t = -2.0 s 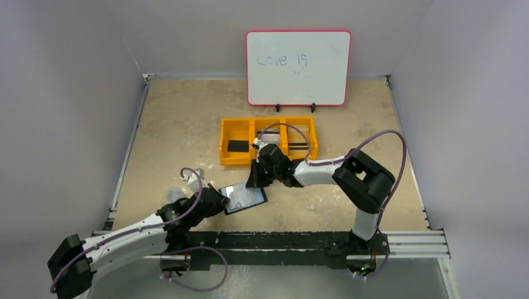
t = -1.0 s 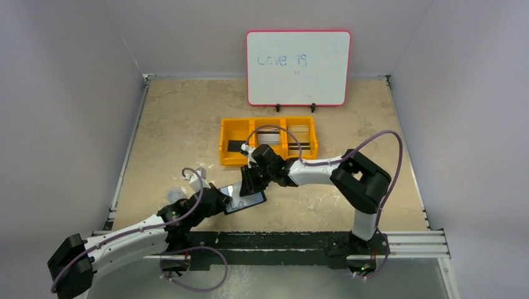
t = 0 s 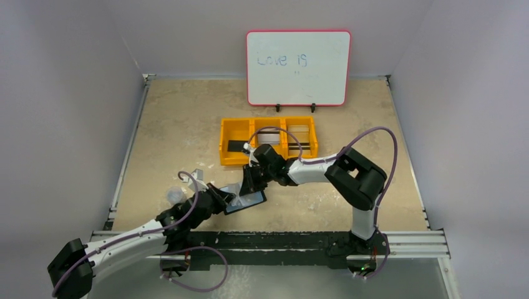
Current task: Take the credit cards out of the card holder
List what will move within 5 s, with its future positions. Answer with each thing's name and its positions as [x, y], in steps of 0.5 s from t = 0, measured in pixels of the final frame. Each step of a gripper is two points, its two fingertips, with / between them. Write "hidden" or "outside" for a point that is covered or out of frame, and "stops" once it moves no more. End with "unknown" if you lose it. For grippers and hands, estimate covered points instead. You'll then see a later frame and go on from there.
silver credit card: [231, 196] [224, 196] [219, 184] [214, 175] [215, 171] [225, 167] [233, 161] [237, 159] [241, 159] stops
robot's left gripper: [234, 195]/[234, 195] [224, 196]/[224, 196] [219, 183]/[219, 183] [213, 175]/[214, 175] [211, 173]/[211, 172] [226, 169]/[227, 169] [230, 161]/[230, 161] [242, 162]/[242, 162] stops
robot's right gripper: [240, 195]/[241, 194] [241, 193]/[242, 193] [248, 183]/[253, 182] [235, 187]/[237, 186] [247, 191]/[249, 190] [255, 161]/[263, 159] [255, 156]/[262, 151] [248, 160]/[251, 155] [247, 161]/[248, 156] stops

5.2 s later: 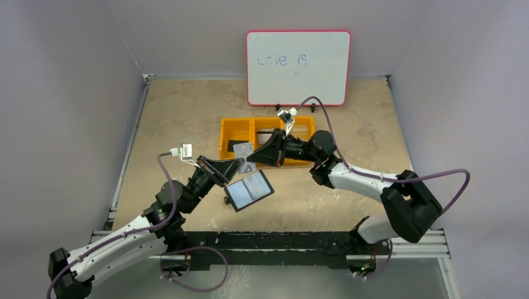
silver credit card: [245, 158] [247, 148] hidden hidden hidden hidden hidden hidden hidden [269, 136] [269, 136]
robot's left gripper: [243, 159]/[243, 159] [225, 161]/[235, 158] [205, 179]/[219, 172] [206, 184]/[221, 176] [206, 184]/[221, 176] [200, 181]/[214, 173] [198, 181]/[213, 173] [200, 182]/[216, 174] [208, 190]/[224, 183] [216, 194]/[228, 188] [214, 192]/[226, 186]
robot's right gripper: [247, 158]/[247, 157] [250, 148]/[250, 148] [274, 127]/[274, 127] [272, 131]/[272, 131] [271, 134]/[271, 134] [269, 132]/[269, 132] [268, 131]/[268, 130] [267, 120]/[268, 118] [257, 152]/[260, 148] [252, 189]/[252, 189] [262, 184]/[262, 184]

